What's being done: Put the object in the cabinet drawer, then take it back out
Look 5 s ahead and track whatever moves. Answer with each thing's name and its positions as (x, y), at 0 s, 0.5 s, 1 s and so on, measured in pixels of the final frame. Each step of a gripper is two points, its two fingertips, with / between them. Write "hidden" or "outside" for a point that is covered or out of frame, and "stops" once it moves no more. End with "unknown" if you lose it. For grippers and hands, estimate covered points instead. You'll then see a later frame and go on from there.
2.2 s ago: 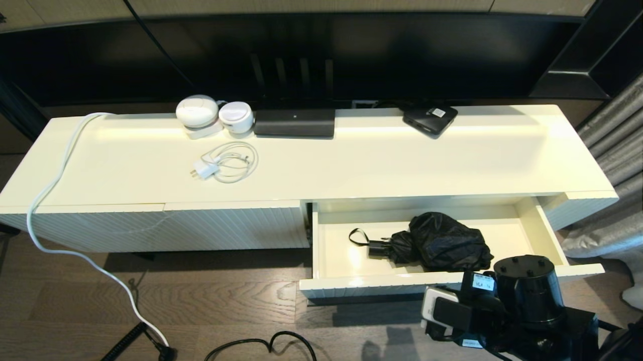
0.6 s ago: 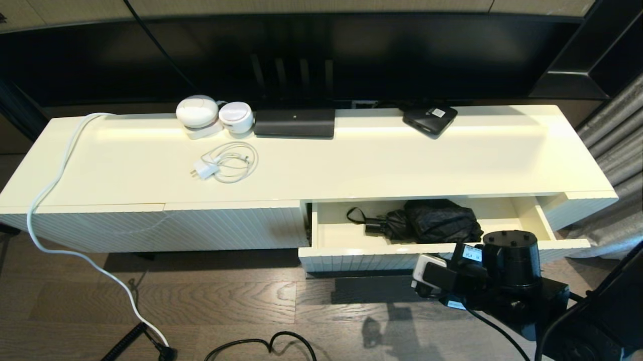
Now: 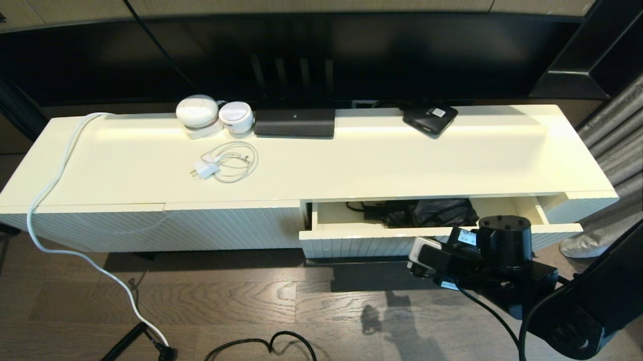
cream cabinet drawer: (427, 219) (424, 210) (422, 203) stops
robot's right gripper: (429, 245)/(429, 244) (425, 231)/(426, 230) (427, 219)/(428, 219) (425, 210)/(426, 209) (435, 214)/(436, 213) (504, 206)/(505, 205) (604, 321)/(604, 319) (539, 346)/(541, 317) (457, 325)/(462, 277) (435, 313)/(445, 260) (440, 323)/(451, 268)

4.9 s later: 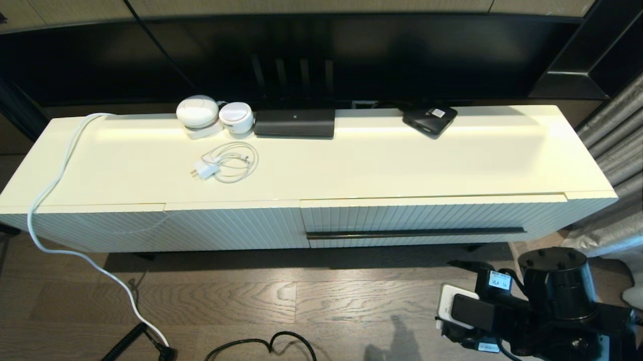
robot's right gripper: (440, 321)/(451, 266) (437, 317)/(451, 262) (449, 320)/(459, 261) (450, 323)/(455, 265) (440, 333)/(441, 276) (439, 344)/(436, 287) (432, 343)/(429, 288) (424, 330)/(423, 278) (420, 317)/(420, 269) (414, 307)/(416, 261) (409, 300)/(412, 255)

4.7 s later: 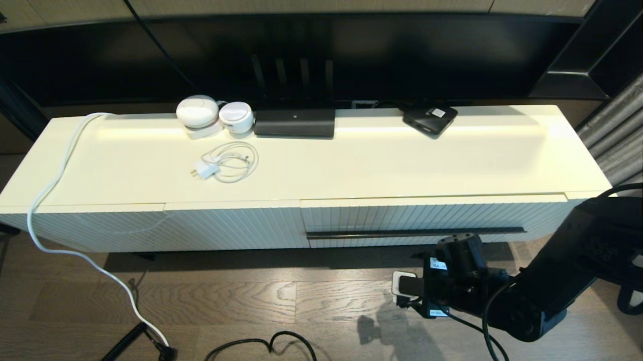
robot's right gripper: (411, 305)/(414, 260) (408, 297)/(411, 253) (407, 295)/(411, 252) (406, 295)/(410, 253) (406, 298)/(409, 256) (404, 289)/(408, 245) (402, 285)/(406, 242) (402, 280)/(407, 239) stops

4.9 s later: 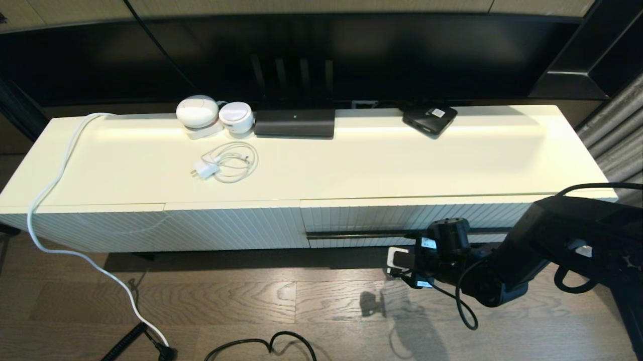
cream cabinet drawer: (421, 199) (421, 199) (421, 199) (421, 199) (421, 199) (421, 199) (421, 199) (421, 199) (423, 207) (425, 214) (427, 218)
robot's right gripper: (401, 277)/(407, 239) (399, 273)/(406, 234) (404, 280)/(410, 240) (401, 266)/(407, 227) (401, 264)/(407, 226) (402, 269)/(408, 231) (401, 271)/(406, 233) (404, 279)/(408, 240) (409, 293)/(411, 253) (411, 304)/(413, 262) (417, 306)/(418, 262)

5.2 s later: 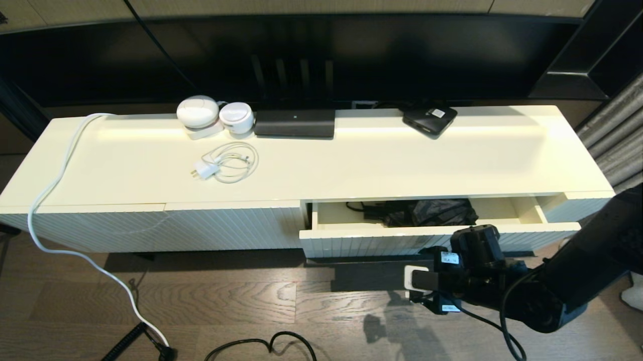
cream cabinet drawer: (427, 219) (427, 219) (427, 219) (427, 219) (427, 219) (427, 220) (428, 225) (431, 236) (434, 246) stops
black folded umbrella: (424, 209) (424, 209) (424, 209) (424, 209) (424, 209) (424, 210) (426, 216) (430, 228) (433, 239) stops
robot's right gripper: (422, 306)/(423, 259) (466, 306)/(467, 272) (502, 275)/(502, 274) (456, 239)/(456, 238) (437, 222)/(437, 221) (434, 224)/(434, 223) (435, 236)/(435, 235) (439, 260)/(439, 259) (445, 276)/(445, 275) (449, 277)/(449, 275) (468, 254)/(467, 253)

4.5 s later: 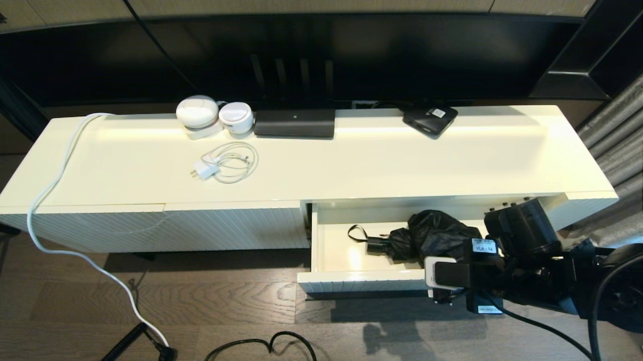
black folded umbrella: (434, 241) (434, 241) (434, 241) (434, 241) (434, 241) (434, 241) (434, 241) (434, 242) (433, 241) (436, 243) (447, 233)
robot's right gripper: (450, 275)/(450, 274) (469, 253)/(469, 252) (475, 250)/(470, 222) (464, 265)/(457, 223) (458, 268)/(450, 223) (454, 270)/(447, 226) (446, 261)/(440, 218) (443, 259)/(437, 217) (439, 249)/(436, 227) (442, 242)/(442, 241) (455, 232)/(455, 230)

